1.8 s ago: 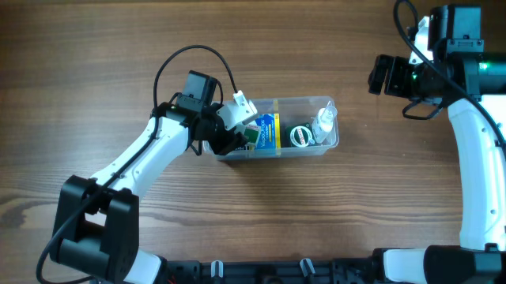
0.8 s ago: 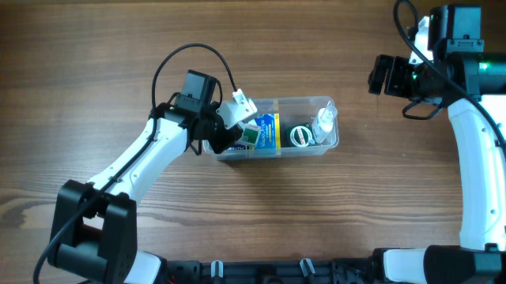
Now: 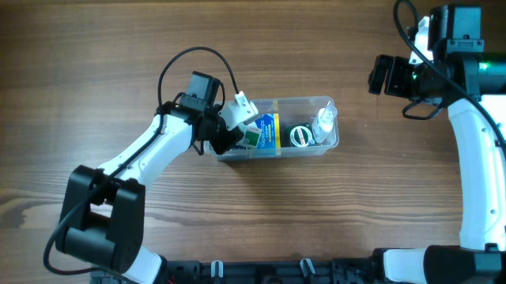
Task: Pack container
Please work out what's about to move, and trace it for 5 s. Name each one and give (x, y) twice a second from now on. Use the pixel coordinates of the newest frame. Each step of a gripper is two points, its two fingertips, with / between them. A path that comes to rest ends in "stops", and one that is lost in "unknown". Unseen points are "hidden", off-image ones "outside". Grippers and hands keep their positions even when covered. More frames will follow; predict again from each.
robot's left gripper: (242, 135)/(242, 135) (242, 127)/(243, 129) (169, 62)/(211, 73) (123, 81)/(166, 77) stops
robot's right gripper: (372, 79)/(416, 88) (372, 79)/(416, 88) (372, 79)/(416, 87) (372, 79)/(416, 88) (372, 79)/(416, 88) (374, 79)/(419, 87) (427, 114)/(488, 121) (446, 243)/outside (402, 170)/(454, 169) (373, 141)/(420, 132) (360, 143)/(404, 135)

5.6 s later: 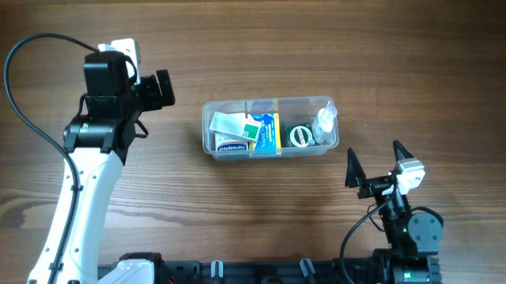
robot's left gripper: (123, 81)/(166, 77) (123, 81)/(166, 77) (123, 81)/(166, 77) (129, 113)/(170, 109) (130, 161)/(171, 157) (134, 176)/(174, 172) (124, 149)/(166, 147) (130, 150)/(172, 150) stops

